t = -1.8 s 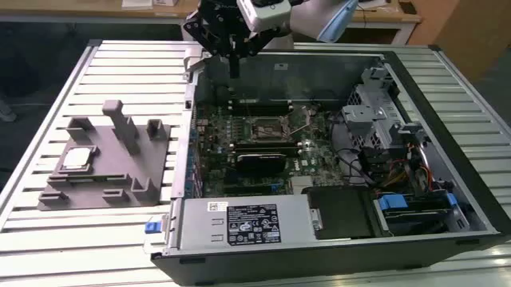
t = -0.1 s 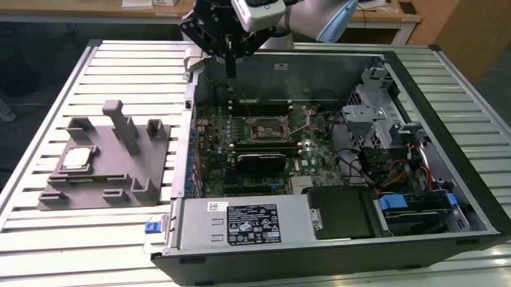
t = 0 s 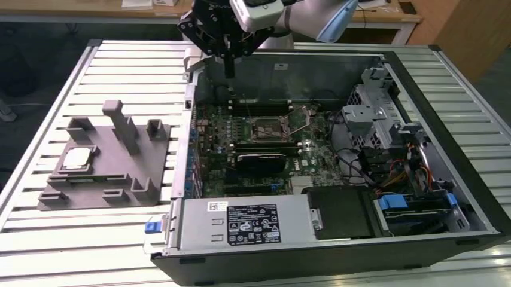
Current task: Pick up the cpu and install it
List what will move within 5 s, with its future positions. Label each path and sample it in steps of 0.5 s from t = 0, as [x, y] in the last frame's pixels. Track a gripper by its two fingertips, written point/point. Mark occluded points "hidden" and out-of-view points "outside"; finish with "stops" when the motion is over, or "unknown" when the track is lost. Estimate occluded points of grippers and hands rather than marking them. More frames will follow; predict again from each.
gripper: [232, 84]/[232, 84] [230, 84]/[229, 84] [226, 84]/[225, 84] [222, 84]/[221, 84] [217, 84]/[217, 84] [212, 84]/[212, 84] [206, 84]/[206, 84] [201, 84]/[201, 84] [195, 84]/[195, 84] [189, 84]/[188, 84] [182, 84]/[182, 84]

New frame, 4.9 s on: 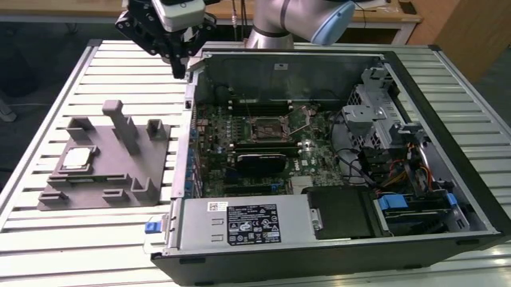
gripper: [183, 84]/[183, 84] [177, 84]/[176, 84] [171, 84]/[171, 84] [166, 84]/[165, 84] [160, 84]/[160, 84] [154, 84]/[154, 84] [149, 85]/[149, 85] [144, 85]/[144, 85] [139, 86]/[139, 86] [133, 87]/[133, 87] [127, 88]/[127, 88]

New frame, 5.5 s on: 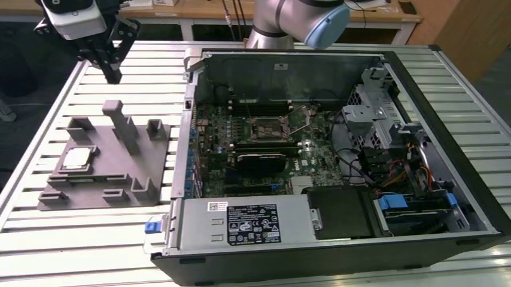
gripper: [122, 89]/[122, 89] [117, 90]/[116, 90] [112, 92]/[112, 92] [108, 94]/[107, 94] [104, 95]/[103, 95] [100, 97]/[100, 97] [96, 99]/[96, 99] [92, 100]/[92, 100] [89, 102]/[89, 102] [85, 103]/[85, 103] [82, 105]/[81, 105]

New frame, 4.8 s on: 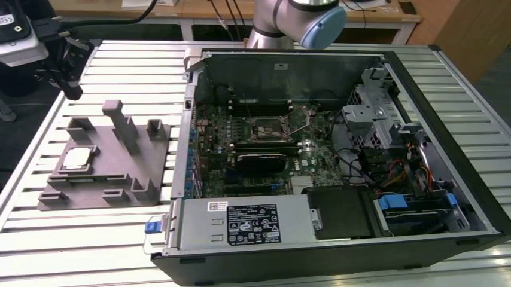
gripper: [83, 104]/[83, 104] [80, 105]/[79, 105] [76, 107]/[76, 107] [73, 108]/[72, 108] [69, 110]/[69, 110] [66, 111]/[66, 111] [65, 113]/[64, 113] [66, 115]/[65, 115] stops

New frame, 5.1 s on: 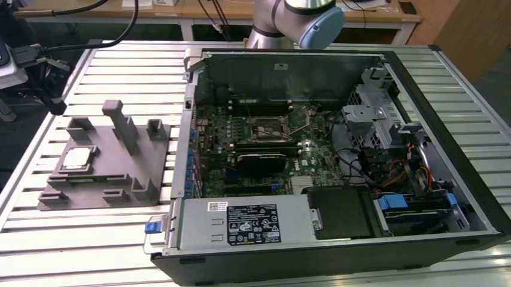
gripper: [67, 118]/[67, 118] [68, 119]/[68, 119] [70, 121]/[69, 121] [71, 123]/[70, 123] [71, 124]/[71, 124] [72, 126]/[72, 126] [73, 129]/[73, 129] [74, 131]/[74, 131] [76, 133]/[75, 133] [77, 136]/[77, 136] [79, 139]/[78, 139]

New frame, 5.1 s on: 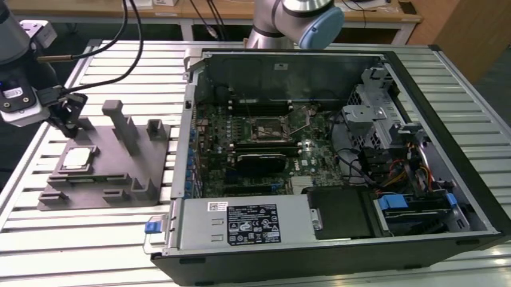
gripper: [79, 139]/[79, 139] [81, 142]/[81, 142] [82, 145]/[82, 145] [81, 147]/[81, 147] [81, 148]/[81, 148] [81, 150]/[81, 150] [82, 151]/[81, 151] [82, 152]/[82, 152] stops

